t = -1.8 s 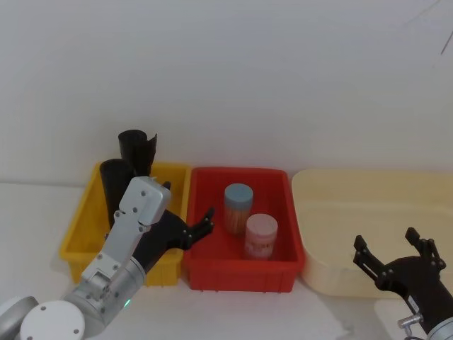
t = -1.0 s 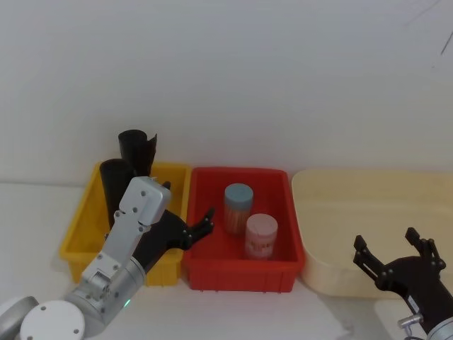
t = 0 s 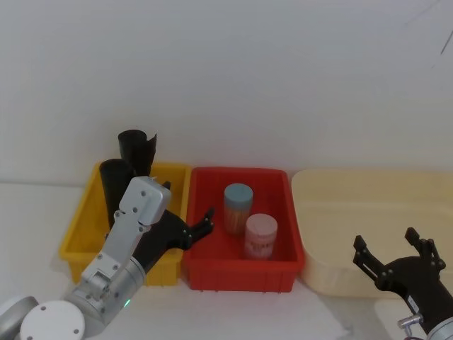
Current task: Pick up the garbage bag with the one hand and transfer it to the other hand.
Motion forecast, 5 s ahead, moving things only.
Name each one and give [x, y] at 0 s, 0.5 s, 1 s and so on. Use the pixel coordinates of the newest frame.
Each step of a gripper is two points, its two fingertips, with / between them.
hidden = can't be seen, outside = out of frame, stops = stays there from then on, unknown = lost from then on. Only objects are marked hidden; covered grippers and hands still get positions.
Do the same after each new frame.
pink-lidded toothpick jar: [261, 237] [261, 237] [261, 237] [261, 237] [261, 237] [261, 237] [260, 236] [265, 225] [288, 194] [331, 162] [367, 196]
robot's right gripper: [357, 240]/[406, 231] [340, 244]/[386, 230] [295, 243]/[335, 220] [265, 241]/[300, 214] [255, 243]/[288, 214] [248, 241]/[279, 211] [242, 238]/[269, 212] [245, 230]/[266, 210] [267, 187]/[291, 168] [322, 146]/[350, 128] [347, 169]/[381, 147]

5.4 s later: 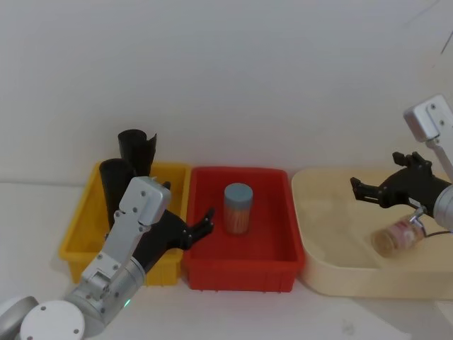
black garbage bag roll: [121, 205] [121, 205] [121, 205] [121, 205] [121, 205] [121, 205] [120, 204] [121, 198] [136, 156] [170, 138] [203, 144]
robot's left gripper: [172, 181]/[214, 207] [170, 181]/[212, 210] [143, 193]/[187, 221] [102, 192]/[149, 216] [91, 182]/[137, 203] [95, 171]/[139, 187] [104, 168]/[135, 179] [110, 167]/[133, 175] [124, 120]/[144, 127] [158, 89]/[179, 97] [201, 113]/[219, 122]

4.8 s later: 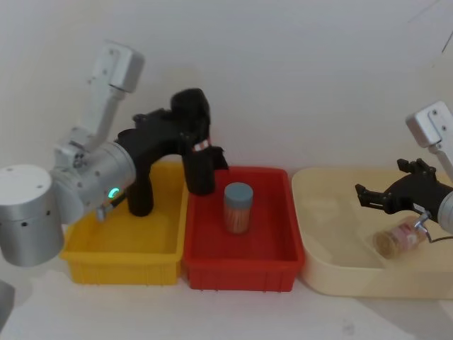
black garbage bag roll: [195, 142] [216, 148] [232, 143] [258, 145] [271, 144] [275, 143] [277, 143] [277, 143] [276, 144] [275, 146] [273, 149]
robot's left gripper: [187, 105]/[206, 113] [212, 111]/[230, 121] [229, 108]/[247, 118] [257, 110]/[275, 120] [269, 108]/[287, 118] [273, 108]/[290, 118] stops
robot's right gripper: [358, 189]/[397, 164] [358, 189]/[397, 164] [358, 189]/[397, 164] [358, 189]/[397, 164] [354, 189]/[392, 163] [319, 184]/[355, 157] [291, 180]/[325, 155] [271, 175]/[305, 152] [251, 171]/[283, 148] [244, 166]/[276, 145] [246, 159]/[271, 144]

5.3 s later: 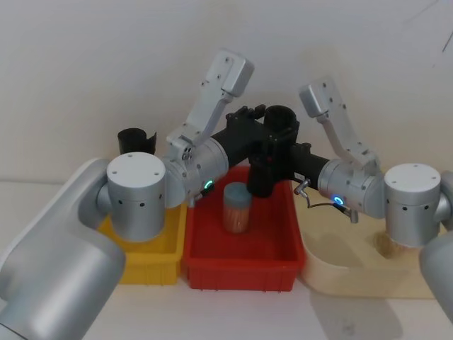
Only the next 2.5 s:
black garbage bag roll: [272, 151] [277, 145] [301, 139] [335, 143] [361, 182] [365, 191]
robot's right gripper: [250, 156]/[267, 146] [256, 149]/[273, 139] [274, 135]/[293, 127] [316, 145]/[335, 137] [344, 166]/[375, 151] [352, 173]/[390, 154]

